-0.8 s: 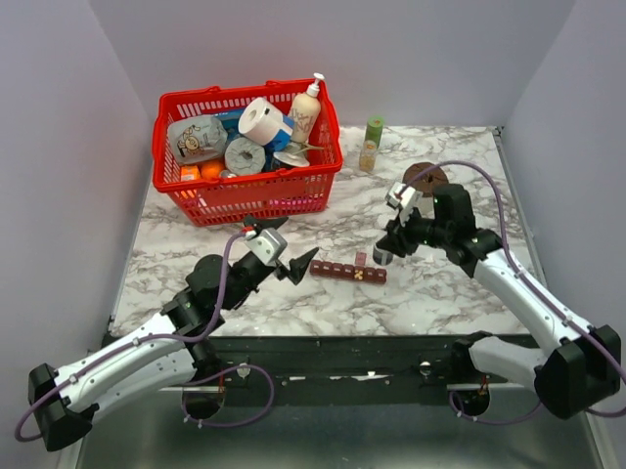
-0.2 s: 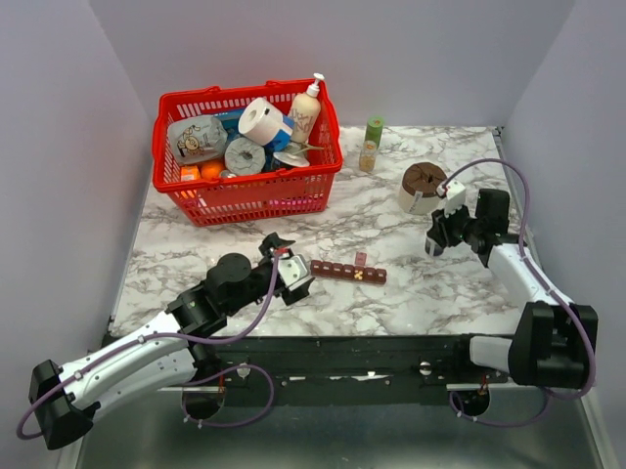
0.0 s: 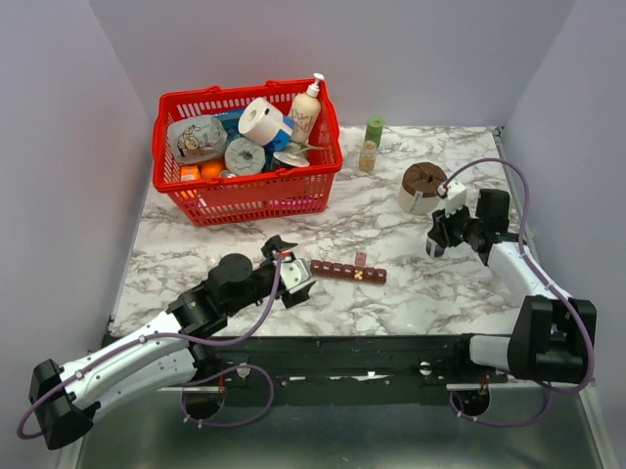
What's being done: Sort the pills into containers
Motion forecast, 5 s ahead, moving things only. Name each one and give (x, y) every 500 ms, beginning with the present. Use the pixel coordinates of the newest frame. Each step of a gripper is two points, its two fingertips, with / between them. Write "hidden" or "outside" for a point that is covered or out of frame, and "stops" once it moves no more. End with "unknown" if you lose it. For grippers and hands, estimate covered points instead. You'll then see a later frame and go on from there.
robot's left gripper: (299, 247)/(315, 280) (311, 267)/(315, 302) (324, 265)/(319, 295) (332, 257)/(327, 284) (330, 260)/(326, 281) (329, 262)/(326, 275) stops
robot's right gripper: (431, 232)/(442, 226) (419, 248)/(430, 217) (379, 282)/(373, 248) (371, 267)/(371, 238) (368, 256)/(374, 239) (369, 240)/(372, 237) (363, 246)/(364, 245) (362, 253)/(362, 252) (361, 258)/(361, 258) (361, 268)/(361, 268) (358, 270)/(358, 270)

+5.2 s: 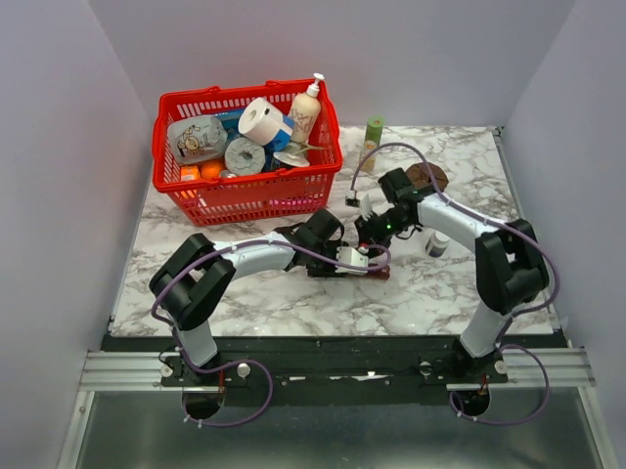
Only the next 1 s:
robot's left gripper: (331, 261)/(329, 274) (327, 242)/(328, 273) (266, 202)/(297, 225)
robot's right gripper: (357, 260)/(358, 259) (389, 220)/(393, 214) (431, 183)/(465, 166)

